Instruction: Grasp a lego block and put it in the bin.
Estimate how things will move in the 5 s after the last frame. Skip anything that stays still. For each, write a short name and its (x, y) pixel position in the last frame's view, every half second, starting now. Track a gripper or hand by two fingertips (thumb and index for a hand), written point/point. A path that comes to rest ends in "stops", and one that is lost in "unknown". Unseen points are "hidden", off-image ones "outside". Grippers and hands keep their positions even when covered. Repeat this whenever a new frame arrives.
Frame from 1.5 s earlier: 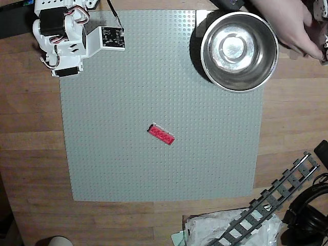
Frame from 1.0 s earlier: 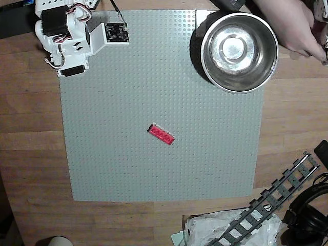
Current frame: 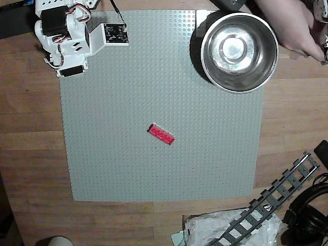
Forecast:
white robot gripper: (78, 71)/(78, 68) (86, 100)/(85, 97) (93, 130)/(92, 126) (109, 147)/(109, 139) (136, 144)/(142, 128) (151, 140)/(160, 122) (154, 140)/(165, 124) (156, 140)/(165, 128) (161, 137)/(167, 128) (198, 101)/(201, 92) (218, 77)/(221, 68)

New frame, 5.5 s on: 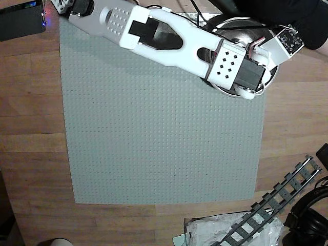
white robot gripper: (231, 59)/(234, 50) (225, 72)/(232, 54) (220, 103)/(224, 85) (194, 150)/(196, 130) (118, 168)/(117, 148) (70, 144)/(70, 128) (67, 105)/(68, 98) (67, 81)/(68, 77) (73, 73)/(73, 69) (75, 71)/(75, 68) (75, 71)/(75, 68)
human hand: outside outside outside outside outside outside outside (325, 62)/(311, 57) (322, 59)/(308, 54) (319, 56)/(306, 53) (316, 55)/(305, 54)

